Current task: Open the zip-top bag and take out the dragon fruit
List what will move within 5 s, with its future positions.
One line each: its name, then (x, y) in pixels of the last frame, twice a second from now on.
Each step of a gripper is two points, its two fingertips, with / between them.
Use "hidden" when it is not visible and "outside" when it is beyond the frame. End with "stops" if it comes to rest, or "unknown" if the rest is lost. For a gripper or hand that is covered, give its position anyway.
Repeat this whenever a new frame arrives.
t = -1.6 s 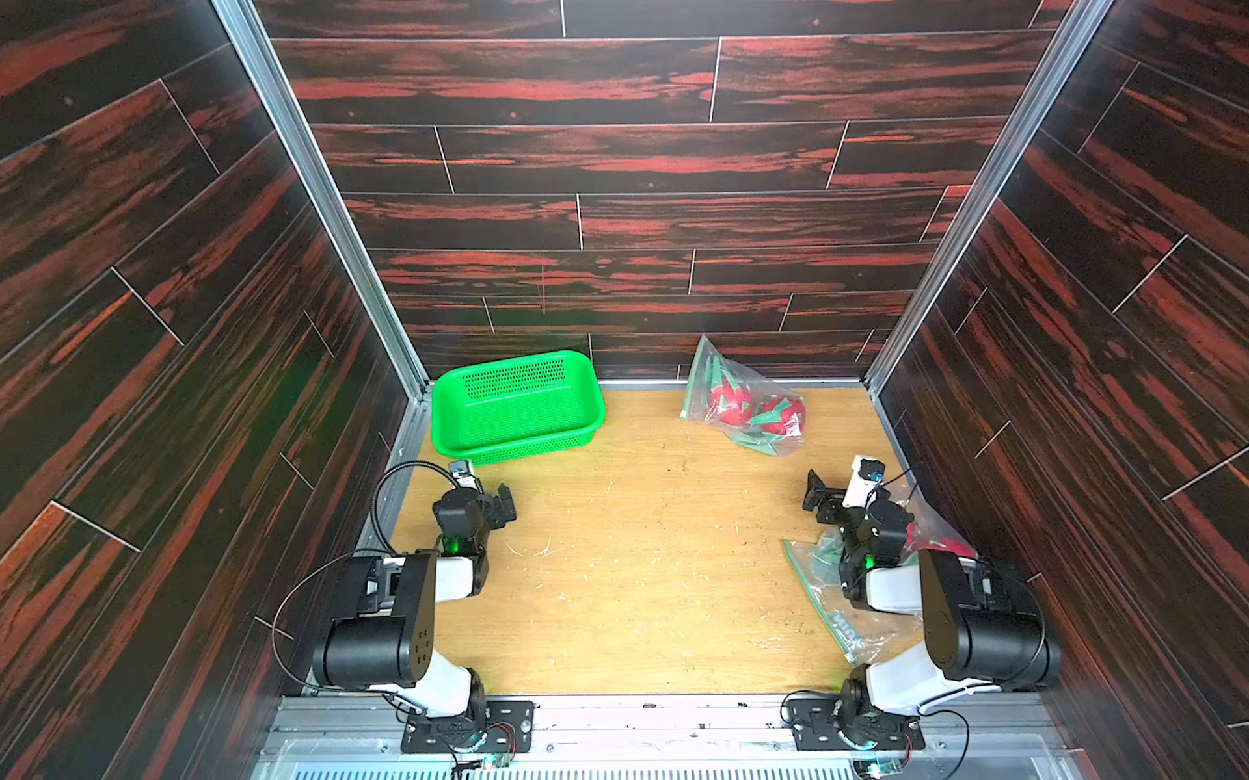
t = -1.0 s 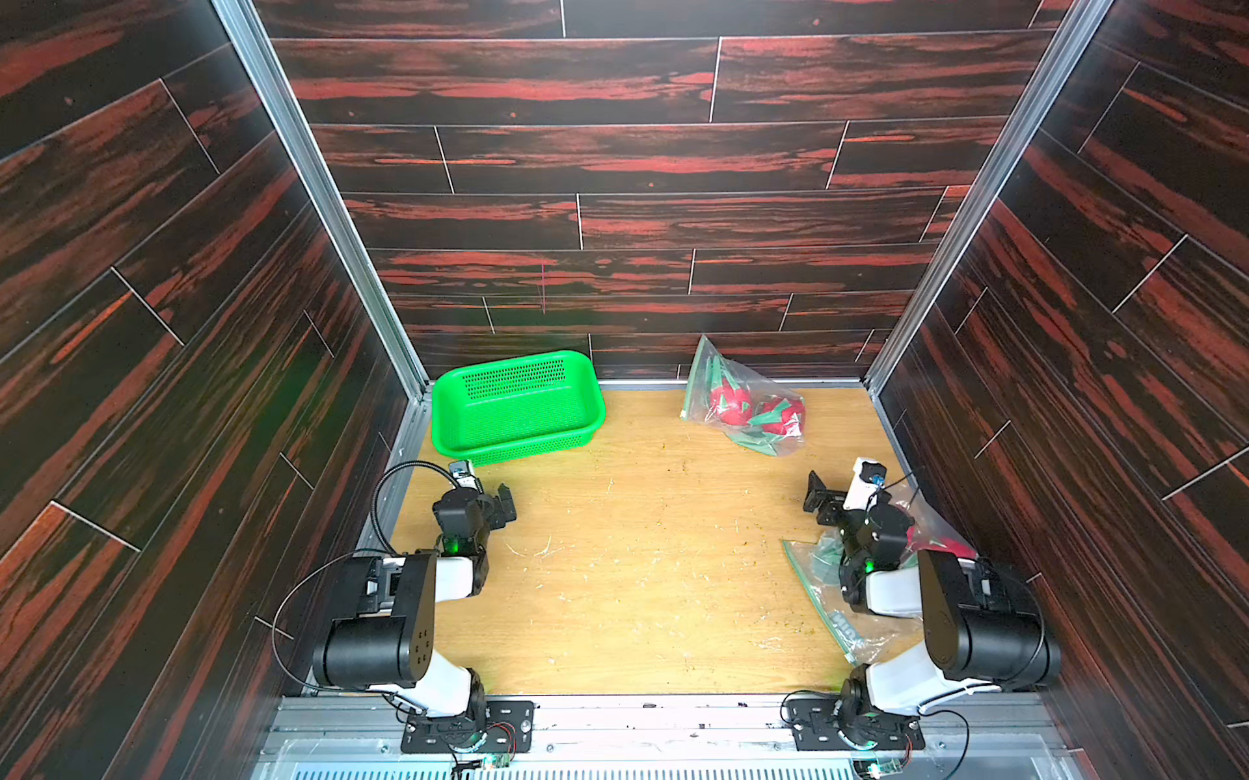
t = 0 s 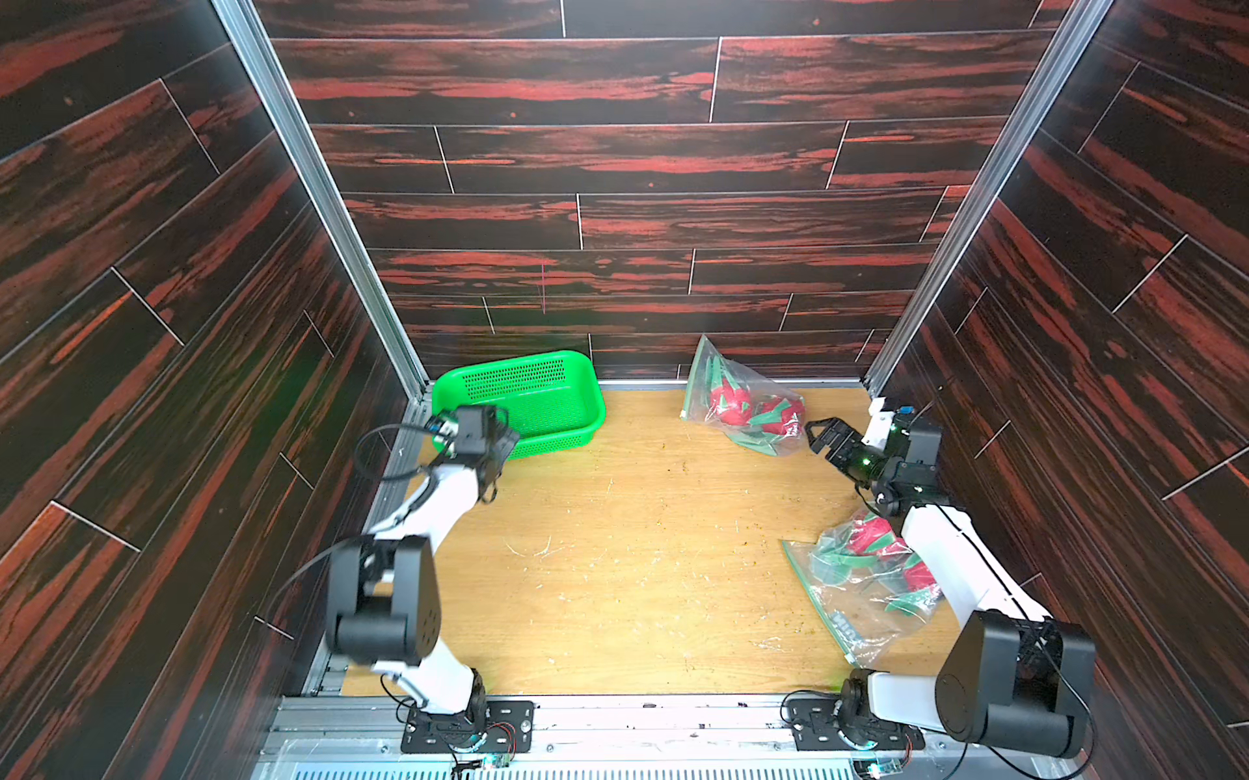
green plastic basket: (517, 406) (518, 402) (519, 399) (558, 419) (599, 448) (609, 482) stops
left gripper: (509, 433)/(502, 452) (519, 430)/(512, 452) (529, 428)/(523, 452) (535, 439)/(523, 464) (546, 448)/(541, 470) (548, 470)/(544, 487) (548, 470)/(544, 487) (588, 433)/(586, 451) (642, 396)/(642, 416) (698, 399)/(699, 417) (711, 402)/(710, 416)
right gripper: (808, 423)/(814, 448) (804, 426)/(812, 449) (801, 428)/(810, 450) (800, 425)/(812, 448) (779, 411)/(792, 435) (724, 369)/(720, 388) (691, 365)/(688, 386) (703, 356)/(699, 377) (736, 352)/(732, 373) (801, 371)/(796, 391) (807, 373)/(808, 393)

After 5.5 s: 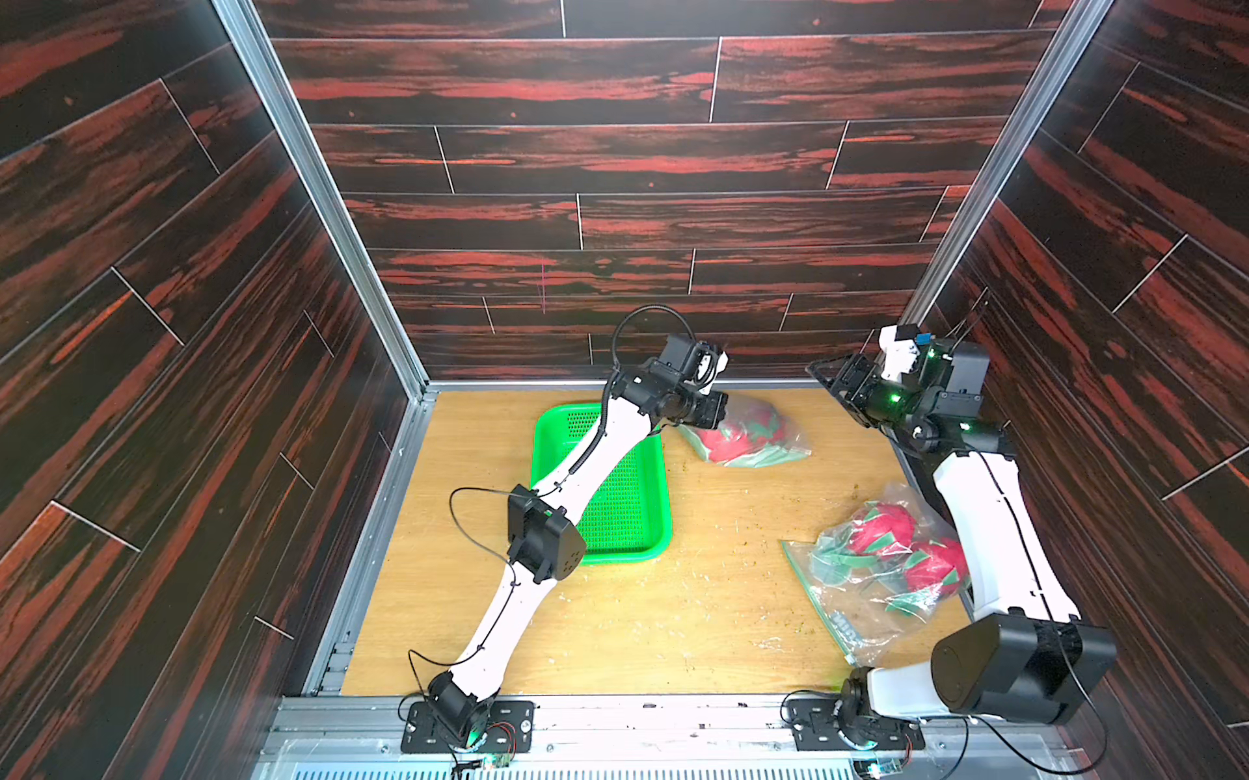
clear zip-top bag: (744, 429) (720, 464) (701, 507) (701, 507) (689, 521) (688, 518) (689, 514) (692, 509) (689, 509) (687, 523) (682, 530)
pink dragon fruit with green leaves: (724, 441) (706, 457) (691, 487) (691, 489) (683, 503) (687, 499) (690, 495) (692, 489) (688, 489) (681, 500) (682, 508)
pink dragon fruit with green leaves: (763, 425) (739, 473) (710, 542) (716, 536) (693, 560) (692, 554) (692, 547) (695, 542) (695, 540) (698, 548) (689, 559)
left gripper: (724, 406)/(720, 417) (720, 418)/(716, 425) (722, 435)/(718, 439) (705, 452)/(701, 456) (697, 460)/(693, 464) (686, 443)/(693, 460) (681, 441)/(688, 463) (684, 456)/(677, 472) (680, 453)/(677, 460) (682, 462)/(680, 468) (684, 466)/(682, 472)
right gripper: (810, 365)/(827, 388) (799, 361)/(818, 386) (786, 365)/(792, 378) (755, 392)/(753, 439) (710, 427)/(705, 458) (704, 439)/(703, 455) (703, 444)/(705, 450) (706, 436)/(708, 444) (706, 420)/(707, 443) (688, 424)/(691, 450) (680, 438)/(686, 459)

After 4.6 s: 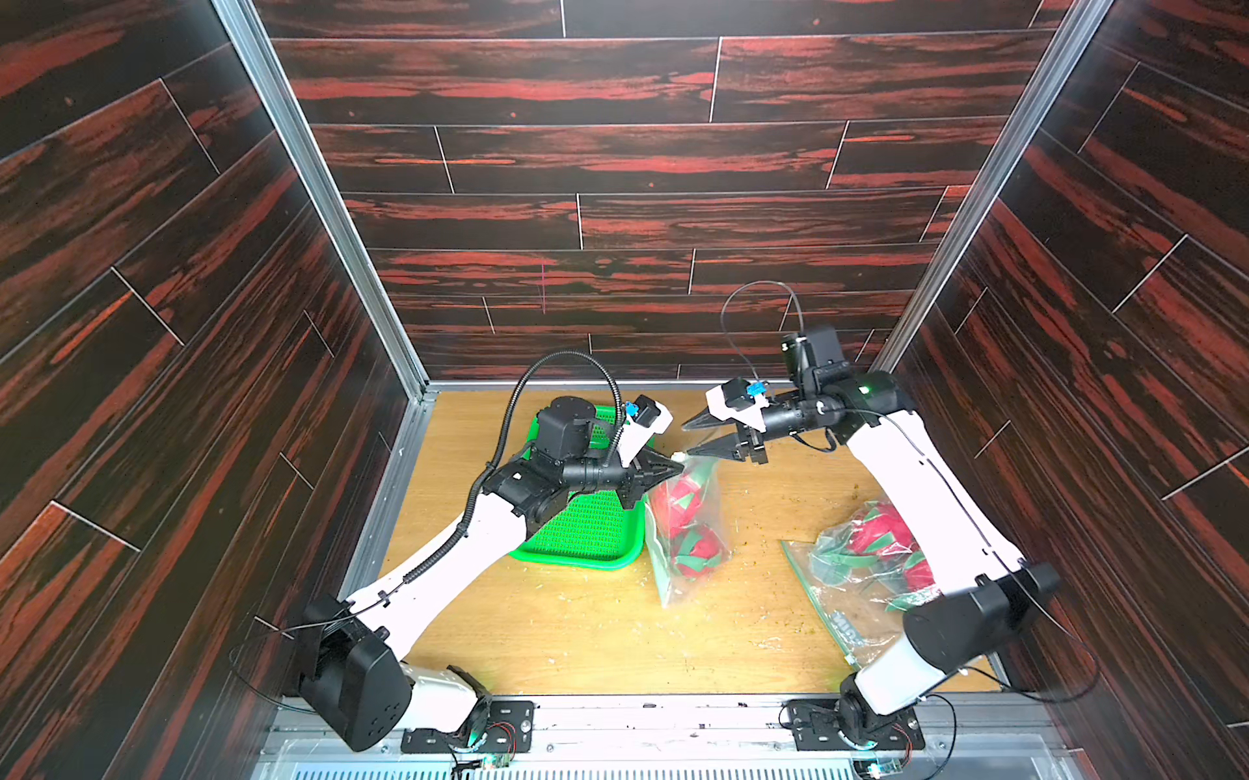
clear zip-top bag: (687, 526) (681, 531) (679, 534) (678, 533) (677, 531) (676, 528) (677, 524) (687, 513) (697, 501) (719, 495) (726, 490)
pink dragon fruit with green leaves: (679, 503) (683, 509) (685, 512) (684, 512) (683, 512) (682, 513) (683, 512) (691, 500) (699, 487) (716, 479) (723, 474)
pink dragon fruit with green leaves: (699, 550) (686, 561) (681, 567) (679, 567) (675, 568) (671, 570) (669, 569) (679, 558) (689, 546) (717, 529) (734, 519)
right gripper: (683, 425)/(687, 452) (679, 442)/(686, 461) (677, 447)/(685, 465) (677, 451)/(684, 464) (689, 458)/(693, 465) (708, 463)/(710, 470) (730, 465)/(730, 471) (757, 452)/(757, 458) (784, 439)/(784, 445) (776, 423)/(776, 429) (766, 414)/(766, 420)

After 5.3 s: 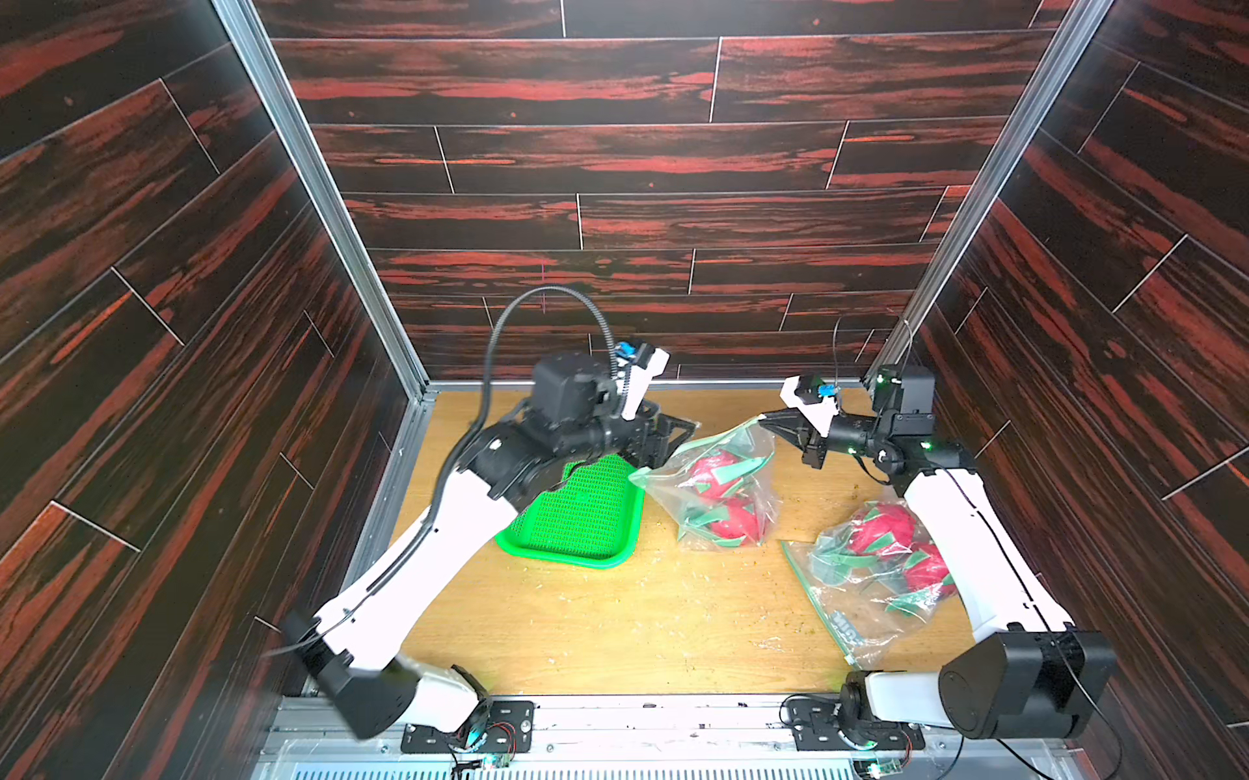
clear zip-top bag: (716, 487) (714, 497) (722, 489) (719, 489) (717, 488) (716, 487) (715, 492) (714, 493) (709, 494) (698, 501) (682, 511)
pink dragon fruit with green leaves: (718, 474) (714, 486) (708, 486) (706, 487) (703, 489) (703, 491) (701, 495) (700, 495) (694, 498) (682, 509) (667, 522)
pink dragon fruit with green leaves: (734, 521) (732, 523) (736, 525) (730, 522) (725, 519) (724, 519) (726, 520) (726, 521) (722, 520) (715, 517) (706, 515)
left gripper: (695, 425)/(677, 450) (701, 456)/(689, 474) (703, 433)/(697, 445) (711, 429)/(706, 439) (720, 426)/(716, 434) (722, 427)/(718, 435) (720, 432)/(717, 440) (719, 433)/(715, 441) (711, 440)/(707, 447) (689, 458)/(686, 466) (646, 489)/(644, 498)
right gripper: (759, 415)/(759, 421) (753, 425)/(753, 431) (765, 406)/(757, 425) (752, 428)/(748, 443) (738, 450)/(739, 461) (734, 462)/(736, 470) (718, 452)/(721, 468) (725, 457)/(727, 470) (734, 455)/(736, 464) (719, 457)/(720, 464) (678, 473)/(680, 481)

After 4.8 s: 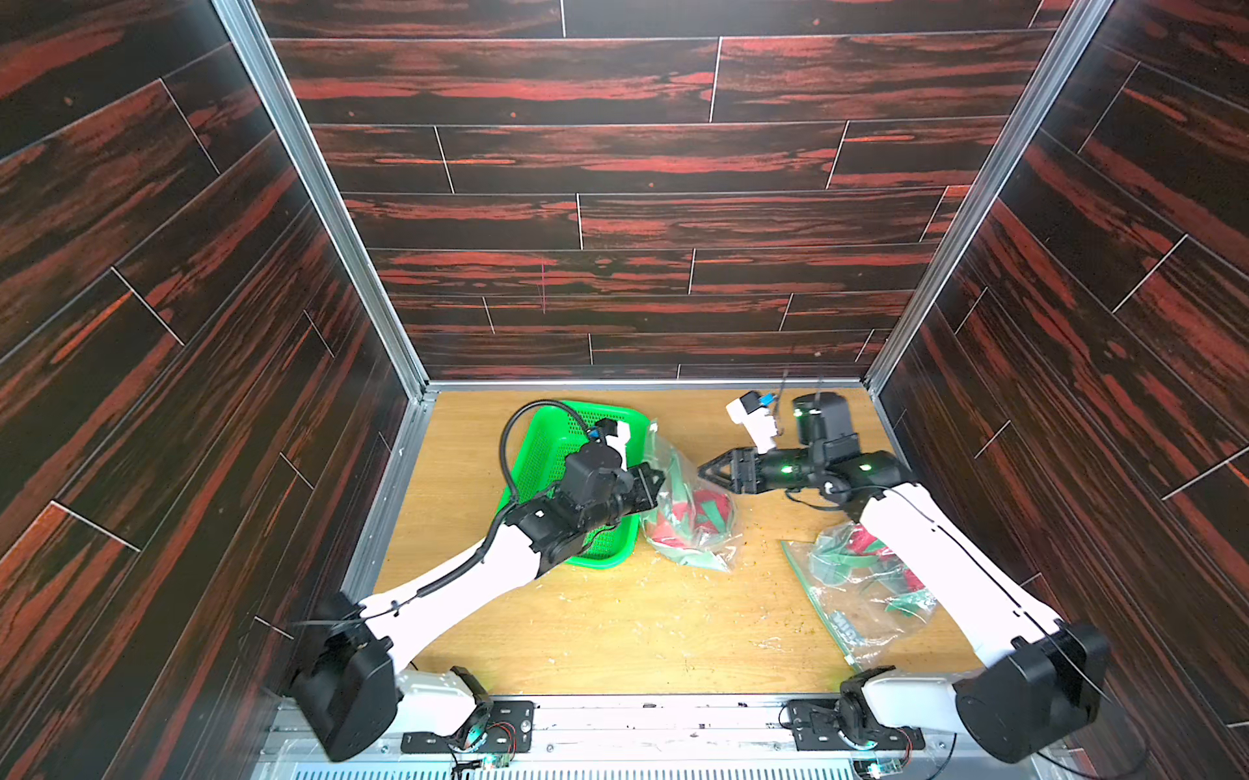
left gripper: (663, 476)/(662, 484) (619, 510)/(618, 519) (606, 517)/(606, 527) (606, 517)/(606, 526) (607, 517)/(607, 526) (607, 517)/(607, 526) (620, 488)/(616, 513) (656, 480)/(648, 509) (676, 482)/(667, 510) (682, 479)/(670, 508) (687, 477)/(673, 506)
right gripper: (699, 466)/(701, 474) (646, 485)/(650, 492) (612, 497)/(618, 506) (601, 495)/(607, 505) (601, 496)/(606, 505) (620, 491)/(624, 499) (648, 470)/(652, 478) (664, 459)/(668, 467) (671, 457)/(674, 465) stops

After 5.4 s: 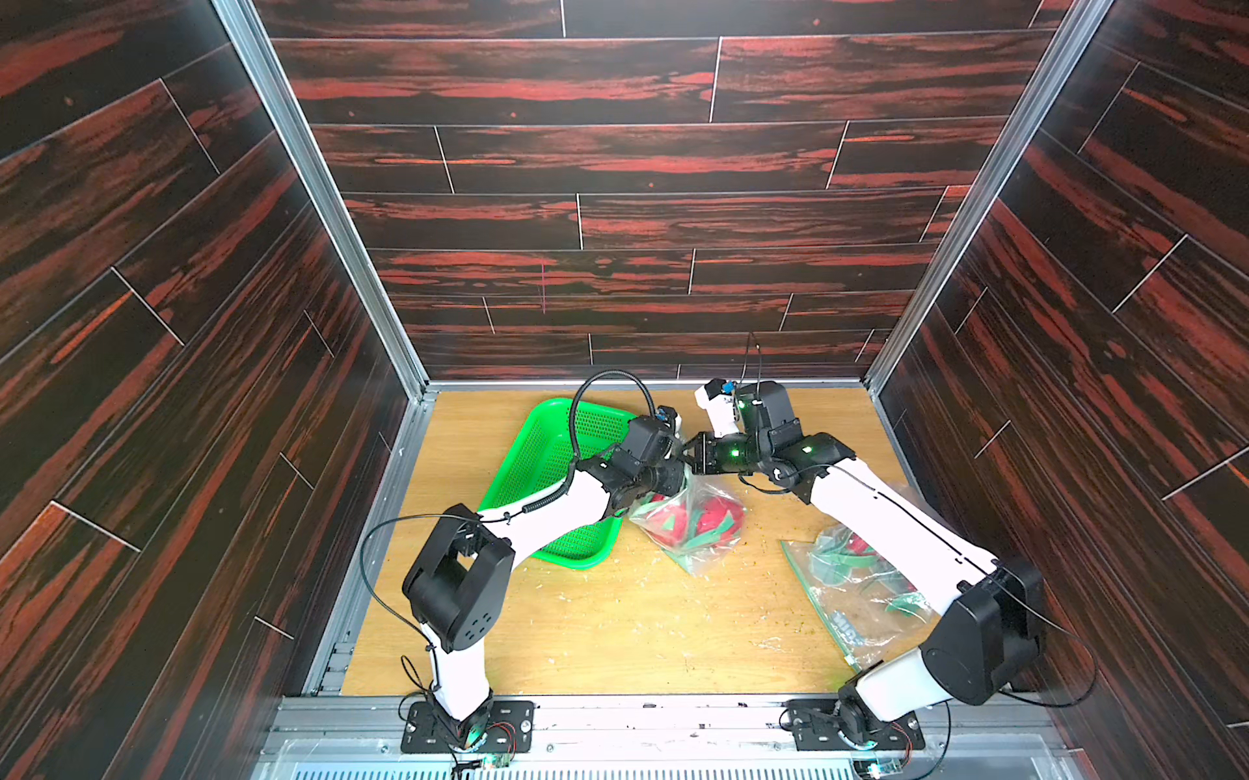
pink dragon fruit with green leaves: (669, 517) (675, 521) (676, 519) (680, 518) (677, 512) (670, 504) (670, 489) (673, 470) (688, 435) (662, 398) (576, 429)
pink dragon fruit with green leaves: (716, 519) (726, 526) (726, 528) (728, 527) (723, 524) (711, 520) (699, 521) (687, 525) stops
left gripper: (691, 476)/(675, 505) (693, 478)/(675, 507) (695, 479)/(678, 507) (698, 477)/(683, 503) (693, 470)/(680, 496) (683, 460)/(671, 489) (677, 445)/(665, 478) (673, 427)/(662, 466) (692, 384)/(679, 427) (659, 346)/(649, 399) (587, 388)/(574, 429)
right gripper: (681, 450)/(683, 458) (685, 452)/(687, 458) (688, 455)/(690, 463) (692, 453)/(694, 459) (701, 445)/(703, 450) (710, 435)/(712, 441) stops

